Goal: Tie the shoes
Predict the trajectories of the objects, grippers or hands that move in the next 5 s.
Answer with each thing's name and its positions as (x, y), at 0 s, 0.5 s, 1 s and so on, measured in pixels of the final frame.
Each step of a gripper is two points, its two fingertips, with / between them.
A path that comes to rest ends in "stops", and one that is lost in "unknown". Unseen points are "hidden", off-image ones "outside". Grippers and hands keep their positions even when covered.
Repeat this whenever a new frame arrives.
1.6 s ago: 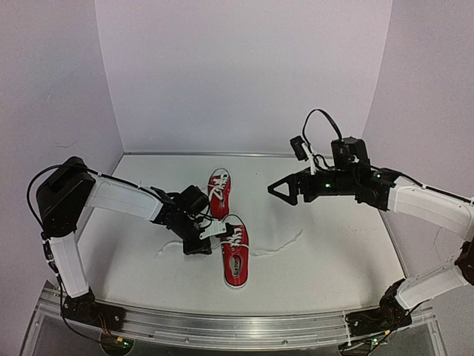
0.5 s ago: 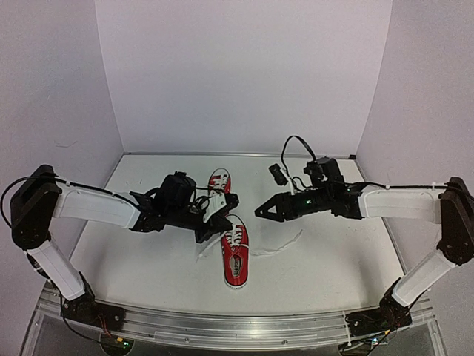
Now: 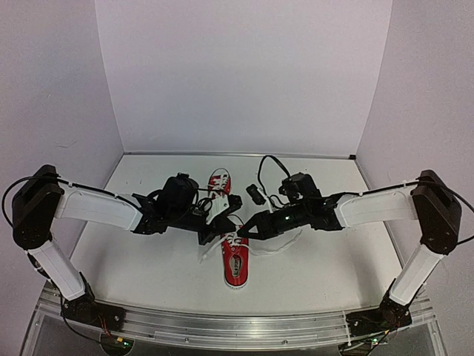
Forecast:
left gripper: (236, 230)/(235, 228) (236, 230)/(235, 228) (236, 231)/(235, 228) (234, 234)/(233, 231) (231, 236)/(230, 231) (223, 242)/(220, 227) (233, 242)/(227, 224) (242, 238)/(236, 226) (244, 237)/(238, 229) (244, 236)/(241, 233) (244, 237)/(241, 234)
right gripper: (237, 235)/(237, 232) (237, 236)/(237, 231) (236, 235)/(237, 230) (234, 231)/(234, 229) (234, 234)/(234, 231) (235, 232)/(235, 229) (237, 224)/(237, 221) (239, 225)/(239, 222) (240, 225)/(240, 222) (267, 219)/(267, 216) (275, 232)/(274, 227)

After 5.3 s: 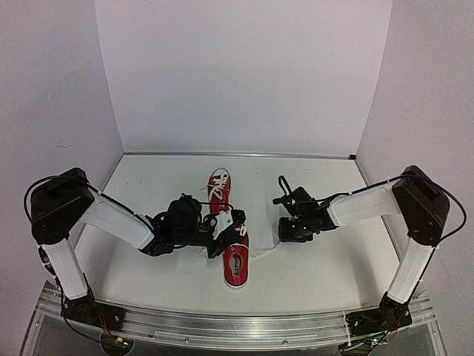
white shoelace: (241, 243) (241, 241) (241, 241) (241, 241) (240, 240) (240, 229) (224, 231) (227, 235) stops
left gripper: (244, 238)/(241, 235) (243, 239)/(241, 236) (243, 240)/(241, 237) (244, 241)/(242, 238) (244, 243)/(242, 240) (240, 250)/(238, 247) (237, 255)/(236, 251) stops
right gripper: (281, 241)/(280, 235) (269, 210)/(268, 205) (263, 203)/(261, 199) (267, 229)/(264, 220) (266, 234)/(263, 225) (242, 194)/(241, 191) (190, 202)/(190, 198) (208, 198)/(208, 194) (241, 223)/(241, 219) (254, 239)/(254, 235) (244, 249)/(243, 245)

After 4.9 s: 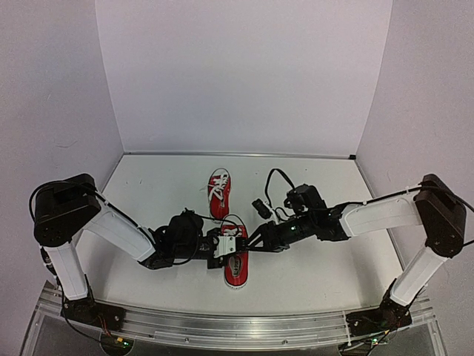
white shoelace: (227, 236) (227, 236) (225, 238) (224, 240) (224, 240) (224, 240) (222, 240) (221, 237) (223, 244) (231, 245) (240, 245)
left gripper: (236, 254)/(236, 251) (235, 256)/(233, 247) (218, 246)/(215, 233) (204, 239)/(200, 224) (201, 242)/(196, 229) (201, 249)/(198, 240) (197, 248)/(196, 245) (196, 227)/(194, 225) (210, 258)/(209, 255) (254, 267)/(253, 263) (295, 266)/(288, 258)
right gripper: (244, 249)/(244, 245) (242, 248)/(242, 245) (241, 248)/(241, 245) (240, 247)/(240, 244) (240, 245)/(239, 242) (239, 241)/(239, 238) (241, 237)/(241, 234) (241, 236)/(241, 233) (240, 230)/(240, 227) stops

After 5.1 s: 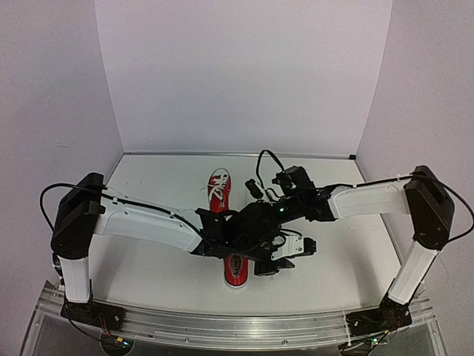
left gripper: (295, 266)/(287, 256) (256, 251)/(249, 236) (204, 233)/(191, 221) (211, 242)/(198, 230) (231, 240)/(227, 235) (227, 237)/(226, 235) (225, 238)/(224, 236) (222, 239)/(221, 237) (220, 239)/(220, 237) (218, 240)/(217, 237) (218, 244)/(214, 239)
right gripper: (238, 227)/(238, 224) (231, 230)/(231, 226) (211, 244)/(210, 240) (213, 228)/(212, 224) (238, 226)/(235, 223) (241, 234)/(238, 231) (234, 241)/(232, 238) (234, 245)/(232, 241) (236, 239)/(234, 235) (242, 240)/(240, 237) (239, 238)/(237, 235)

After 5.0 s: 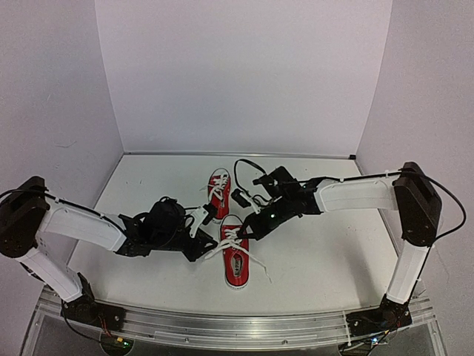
left gripper: (218, 245)/(213, 239) (217, 231)/(213, 219) (223, 245)/(221, 233) (229, 251)/(228, 241) (231, 250)/(229, 243) (231, 247)/(230, 243) (232, 245)/(231, 242) (235, 240)/(234, 237) (238, 237)/(236, 235) (237, 242)/(235, 239) (236, 243)/(235, 237)
right gripper: (238, 238)/(237, 235) (238, 239)/(237, 236) (238, 239)/(237, 236) (238, 239)/(237, 236) (238, 239)/(237, 236) (238, 238)/(237, 235) (238, 238)/(237, 235) (238, 237)/(237, 234) (237, 237)/(236, 234) (237, 241)/(236, 238) (247, 225)/(247, 221)

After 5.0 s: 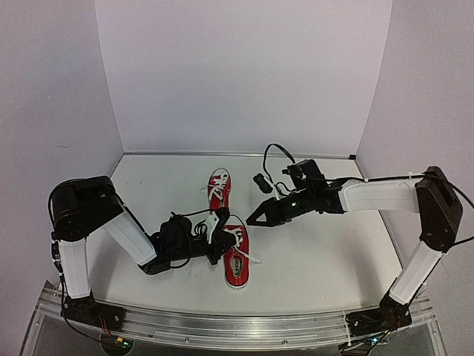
right gripper: (247, 225)/(247, 221) (247, 236)/(246, 232) (245, 238)/(244, 234) (241, 240)/(240, 236) (240, 241)/(239, 237) (241, 239)/(240, 235) (245, 240)/(244, 236) (244, 243)/(243, 240) stops

